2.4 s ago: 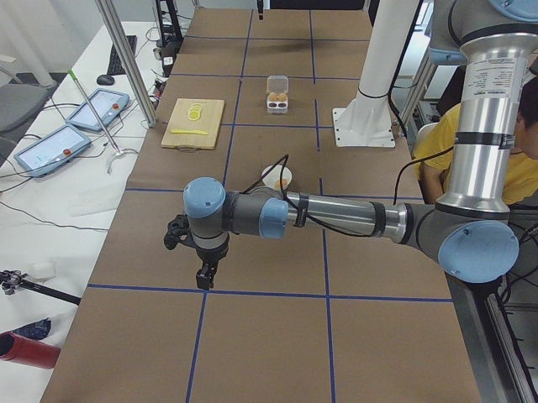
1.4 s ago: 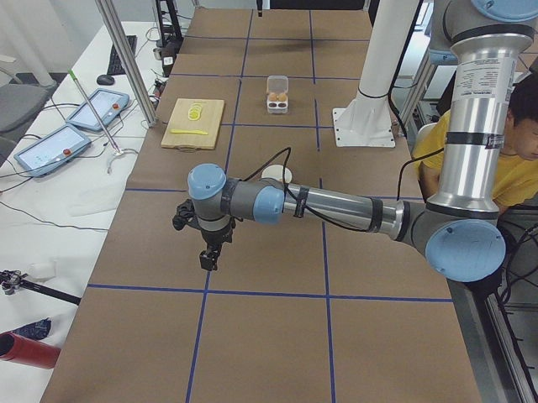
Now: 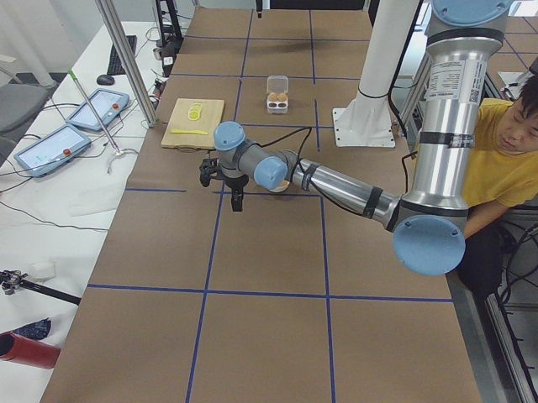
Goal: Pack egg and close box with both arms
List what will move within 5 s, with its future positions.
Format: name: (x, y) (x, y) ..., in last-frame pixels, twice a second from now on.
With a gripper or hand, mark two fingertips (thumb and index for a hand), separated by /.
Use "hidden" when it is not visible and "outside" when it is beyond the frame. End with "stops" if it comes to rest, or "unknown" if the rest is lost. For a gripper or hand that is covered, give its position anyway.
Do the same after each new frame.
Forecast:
robot's left gripper: (240, 209)/(242, 187) (258, 193)/(254, 174) (275, 187)/(269, 172) (280, 180)/(273, 168) (279, 180)/(273, 169) (280, 182)/(274, 172) (281, 184)/(275, 174) (281, 185)/(276, 175) (281, 187)/(276, 177) stops

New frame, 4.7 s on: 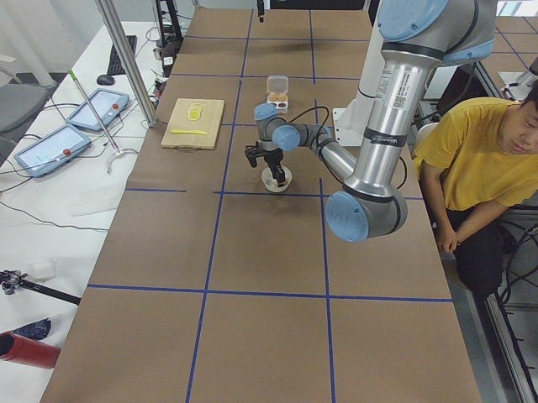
brown egg: (282, 183) (280, 177) (279, 171) (273, 147) (270, 123) (272, 109) (275, 105) (276, 105) (278, 104) stops
robot's left gripper: (281, 187)/(276, 179) (281, 186)/(277, 180) (279, 175)/(275, 170) (272, 151)/(269, 145) (269, 124)/(267, 118) (271, 110)/(270, 103) (276, 106)/(275, 98) (277, 105)/(276, 97) (279, 105)/(278, 98) stops

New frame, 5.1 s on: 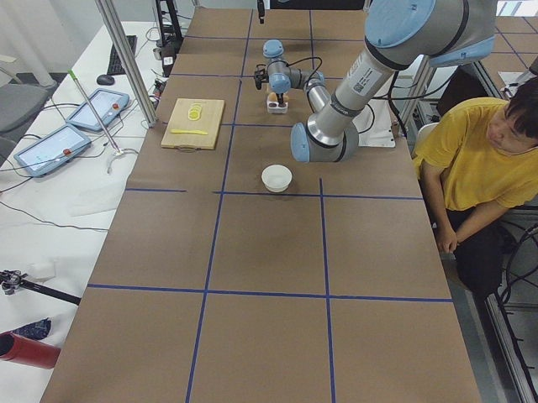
hand on the left: (456, 248)/(451, 253) (456, 248)/(451, 253) (456, 248)/(451, 253) (467, 221)/(464, 229) (481, 188)/(480, 199) (496, 154)/(495, 168) (489, 169)/(488, 182) (475, 201)/(472, 211) (461, 234)/(456, 240) (457, 244)/(452, 249) (458, 246)/(453, 250)
robot's left gripper: (281, 104)/(281, 96) (280, 105)/(279, 96) (279, 106)/(278, 92) (276, 106)/(275, 94) (268, 117)/(268, 104) (247, 135)/(250, 123) (229, 163)/(236, 151) (226, 173)/(234, 161) stops
robot's right gripper: (263, 24)/(262, 20) (263, 24)/(262, 20) (263, 24)/(262, 20) (263, 25)/(262, 20) (262, 27)/(261, 22) (263, 39)/(264, 38) (264, 59)/(264, 59) (267, 72)/(267, 72) (272, 77)/(272, 77) (275, 84)/(275, 84) (270, 66)/(270, 66)

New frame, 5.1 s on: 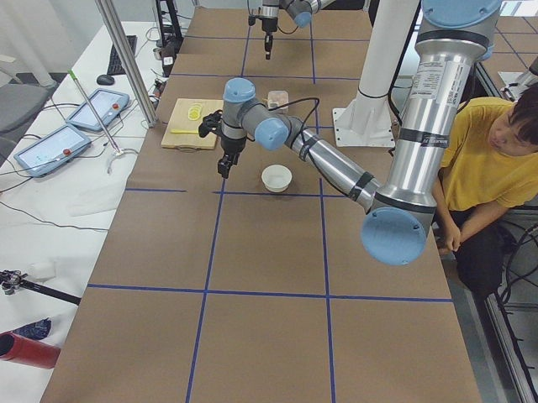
robot's left gripper: (225, 178)/(234, 165) (221, 194)/(232, 182) (205, 235)/(220, 220) (201, 278)/(220, 255) (215, 295)/(230, 268) (219, 298)/(232, 270) (216, 295)/(229, 266) (220, 293)/(233, 264) (214, 287)/(227, 259) stops
robot's right gripper: (268, 60)/(268, 60) (265, 39)/(265, 39) (263, 24)/(263, 24) (261, 17)/(261, 13) (259, 13)/(257, 6) (261, 15)/(260, 9) stops

